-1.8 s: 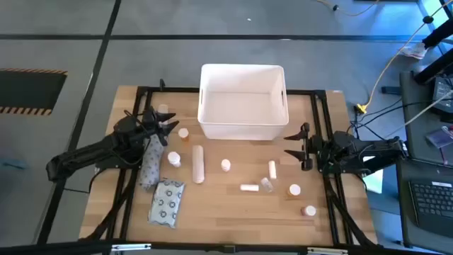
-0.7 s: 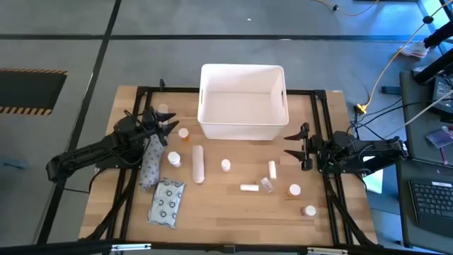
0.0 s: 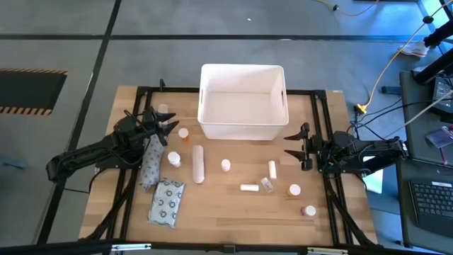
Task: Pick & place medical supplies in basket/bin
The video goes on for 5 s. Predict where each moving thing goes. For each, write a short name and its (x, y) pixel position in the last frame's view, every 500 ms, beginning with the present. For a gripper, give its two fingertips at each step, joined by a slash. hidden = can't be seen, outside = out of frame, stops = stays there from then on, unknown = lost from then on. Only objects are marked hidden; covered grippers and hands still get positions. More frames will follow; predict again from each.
robot's right gripper: (284, 151)/(284, 139) (284, 151)/(284, 139) (284, 151)/(284, 139) (284, 151)/(284, 139) (284, 151)/(284, 139) (284, 150)/(283, 139) (290, 139)/(291, 128) (280, 146)/(282, 135) (290, 172)/(300, 166) (293, 187)/(303, 181) (289, 190)/(300, 184)

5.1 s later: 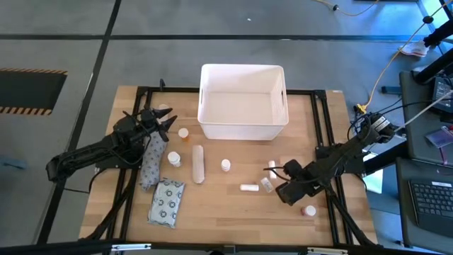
robot's right gripper: (289, 190)/(300, 183) (288, 191)/(303, 183) (288, 191)/(303, 185) (288, 191)/(303, 185) (287, 191)/(302, 185) (286, 192)/(301, 186) (291, 193)/(303, 187) (292, 193)/(299, 189) (271, 184)/(278, 178) (246, 127)/(250, 118) (245, 96)/(250, 89)

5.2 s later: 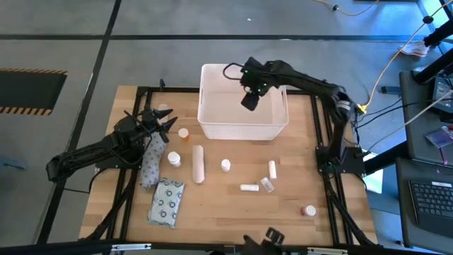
orange pill bottle with white cap: (248, 90) hidden hidden hidden hidden (252, 108) stops
robot's right gripper: (249, 100)/(253, 94) (251, 110)/(255, 104) (251, 110)/(255, 104) (251, 110)/(255, 104) (251, 111)/(255, 104) (250, 111)/(257, 101) (250, 100)/(257, 89) (256, 121)/(260, 106) (272, 166)/(273, 151) (288, 173)/(290, 159) (287, 172)/(290, 158)

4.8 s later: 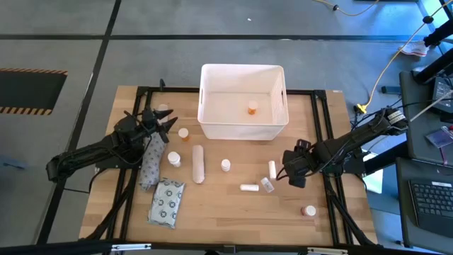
robot's left gripper: (174, 111)/(178, 117) (174, 110)/(180, 122) (175, 121)/(181, 130) (178, 122)/(188, 130) (179, 130)/(189, 138) (179, 131)/(189, 139) (179, 131)/(189, 139) (180, 128)/(190, 136) (179, 131)/(188, 138) stops
robot's right gripper: (290, 172)/(292, 158) (286, 170)/(289, 155) (285, 170)/(287, 156) (283, 170)/(285, 155) stops

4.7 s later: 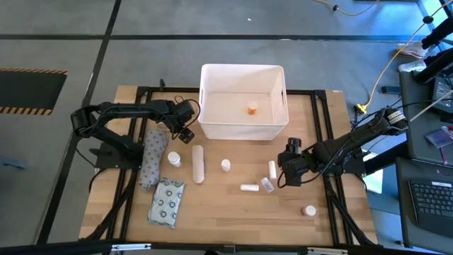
orange pill bottle with white cap: hidden hidden (188, 115) (204, 102) (223, 96) hidden hidden hidden hidden hidden (222, 107)
robot's left gripper: (181, 132)/(187, 137) (181, 128)/(186, 133) (186, 112)/(189, 118) (200, 99)/(202, 106) (224, 93)/(227, 101) (229, 96)/(232, 104) (221, 102)/(224, 109) (221, 101)/(224, 108) (221, 101)/(224, 108) (220, 100)/(225, 109) (220, 96)/(225, 105)

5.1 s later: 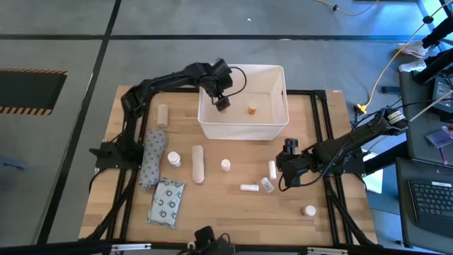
robot's left gripper: (222, 94)/(226, 104) (224, 85)/(224, 98) (204, 99)/(205, 112) stops
robot's right gripper: (279, 171)/(279, 156) (276, 174)/(279, 160) (279, 193)/(289, 187) (303, 205)/(317, 203) (304, 211)/(318, 208) (304, 210)/(317, 207) (303, 213)/(316, 207) (302, 215)/(315, 209) (302, 214)/(315, 208) (308, 214)/(316, 210) (302, 211)/(310, 208)

